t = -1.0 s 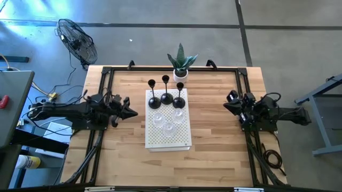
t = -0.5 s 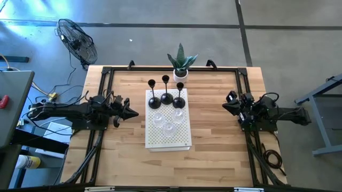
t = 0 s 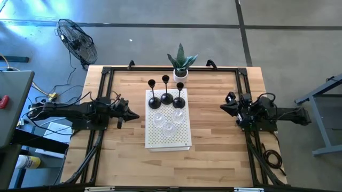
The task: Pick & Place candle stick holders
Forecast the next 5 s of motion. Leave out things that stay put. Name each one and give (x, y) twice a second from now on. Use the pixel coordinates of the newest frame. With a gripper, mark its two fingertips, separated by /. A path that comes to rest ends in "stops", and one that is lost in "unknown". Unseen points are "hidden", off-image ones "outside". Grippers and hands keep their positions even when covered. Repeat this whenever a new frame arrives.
robot's left gripper: (139, 118)/(139, 118) (139, 117)/(139, 117) (139, 112)/(139, 112) (139, 112)/(139, 112) (139, 113)/(139, 113) (138, 115)/(138, 115) (135, 112)/(135, 112) stops
robot's right gripper: (220, 106)/(220, 106) (220, 107)/(220, 107) (219, 108)/(219, 108) (215, 110)/(215, 110) stops

